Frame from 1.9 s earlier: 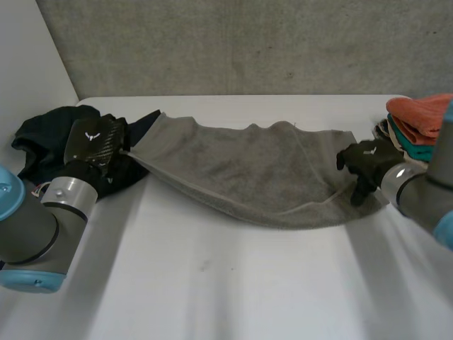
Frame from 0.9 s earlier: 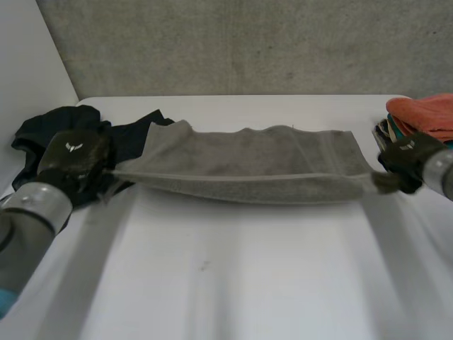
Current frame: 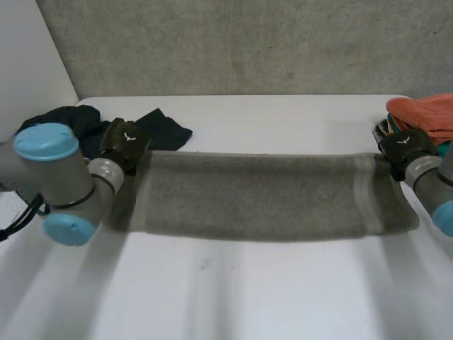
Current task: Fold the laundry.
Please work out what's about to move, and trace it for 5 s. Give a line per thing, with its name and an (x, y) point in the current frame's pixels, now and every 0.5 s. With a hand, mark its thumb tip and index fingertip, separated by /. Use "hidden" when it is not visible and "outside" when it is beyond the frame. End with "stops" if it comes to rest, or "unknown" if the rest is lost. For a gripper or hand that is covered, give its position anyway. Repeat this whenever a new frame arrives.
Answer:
gray towel: (262, 196) (260, 202) (258, 200) (301, 216) (253, 214) (244, 215) (237, 218) (236, 221) (233, 222) (227, 213) (271, 189)
left robot hand: (142, 159)/(149, 147) (142, 178)/(163, 115) (144, 199)/(158, 137) (134, 190)/(151, 124) (137, 199)/(156, 132) (148, 191)/(166, 121) (165, 176)/(176, 100) (213, 254)/(216, 193) (211, 184)/(232, 113) (232, 183)/(268, 110) (239, 177)/(280, 100)
right robot hand: (387, 163)/(380, 150) (394, 224)/(372, 174) (406, 216)/(400, 202) (400, 170)/(388, 157) (200, 205)/(195, 188) (195, 220)/(184, 201) (192, 242)/(173, 208) (270, 238)/(252, 182) (270, 242)/(239, 176) (241, 229)/(224, 189) outside

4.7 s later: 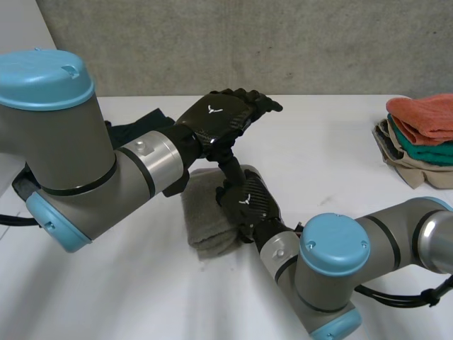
gray towel: (225, 210) (301, 175) (377, 139) (437, 111) (434, 110) hidden (434, 110) stops
dark navy shorts: (91, 156) (91, 156) (91, 156) (91, 156) (91, 156) (91, 156) (93, 146) (170, 161) (283, 206) (287, 208) (287, 206)
left robot hand: (240, 183)/(282, 108) (238, 173)/(279, 95) (237, 164)/(277, 82) (240, 156)/(282, 70) (263, 157)/(314, 62) (75, 107)/(93, 44) (80, 126)/(90, 108) (166, 117)/(184, 85) (256, 166)/(284, 117) (198, 185)/(219, 154) (197, 193)/(213, 169)
right robot hand: (230, 223)/(218, 195) outside outside outside outside (378, 106)/(365, 27) (348, 196)/(321, 131) (362, 198)/(339, 133) (375, 212)/(354, 147) (360, 253)/(335, 198) (323, 247)/(308, 214)

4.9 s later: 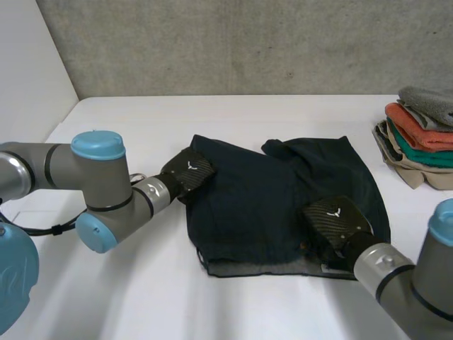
dark navy shorts: (287, 207) (291, 200) (294, 194) (295, 194) (295, 195) (295, 194) (292, 188) (282, 174) (273, 159) (267, 165) (262, 170)
left robot hand: (198, 195)/(214, 174) (190, 184)/(205, 153) (182, 172)/(196, 132) (175, 174)/(187, 131) (167, 175)/(179, 127) (171, 165)/(187, 109) (167, 164)/(183, 110) (149, 131)/(161, 99) (131, 99)/(138, 87) (139, 132)/(147, 119) (147, 165)/(155, 150)
right robot hand: (317, 254)/(303, 223) (344, 223)/(327, 179) (371, 192)/(352, 135) (340, 190)/(327, 147) (282, 201)/(273, 175) (264, 198)/(254, 147) (268, 208)/(261, 189) (297, 165)/(286, 144) (326, 123)/(311, 99) (322, 147)/(307, 116) (318, 172)/(302, 133)

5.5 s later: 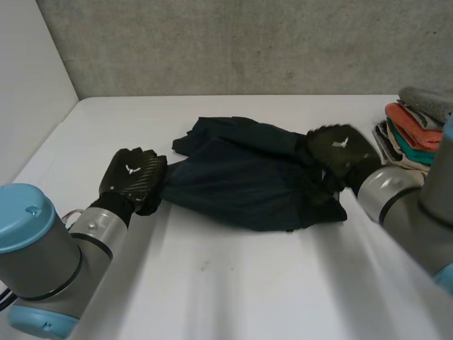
dark navy shorts: (256, 175) (256, 175) (251, 165) (260, 176) (247, 115) (231, 120) (251, 230) (255, 200) (273, 200) (290, 200) (290, 201)
left robot hand: (156, 198)/(163, 181) (155, 196)/(163, 178) (147, 183)/(158, 166) (153, 163)/(165, 148) (153, 77)/(163, 62) (143, 135)/(153, 118) (148, 286)/(161, 268) (193, 153)/(208, 132) (191, 161)/(211, 123) (190, 169)/(213, 114) (195, 162)/(218, 95)
right robot hand: (314, 196)/(297, 150) (303, 204)/(288, 168) (334, 185)/(319, 159) (355, 184)/(342, 164) (328, 86)/(319, 67) (310, 124)/(299, 104) (342, 279)/(330, 260) (330, 180)/(320, 161) (355, 180)/(346, 161) (381, 180)/(372, 161) (368, 173)/(355, 143)

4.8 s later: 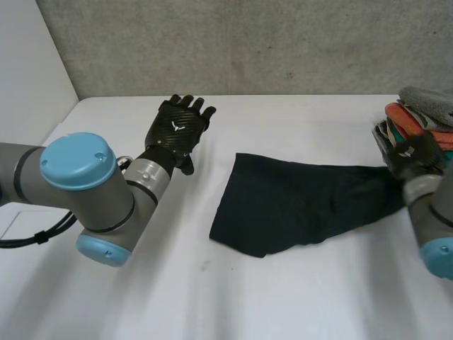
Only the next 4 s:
gray towel: (434, 110) (434, 110) (434, 110) (434, 110) (434, 110) (434, 110) (434, 110) (432, 113) (428, 122)
dark navy shorts: (301, 200) (275, 201) (264, 201) (262, 205) (260, 204) (255, 187) (315, 113) (415, 37) (425, 85)
left robot hand: (190, 174)/(214, 109) (202, 146)/(223, 74) (259, 187)/(284, 123) (230, 205)/(246, 176) (253, 146)/(292, 69) (255, 150)/(299, 78) (252, 139)/(298, 62) (248, 126)/(291, 38) (250, 141)/(294, 55)
right robot hand: (396, 180)/(388, 161) (325, 164)/(305, 115) (316, 192)/(306, 129) (312, 226)/(306, 172) (291, 246)/(265, 186) (278, 209)/(260, 168) (270, 188)/(257, 157) outside outside

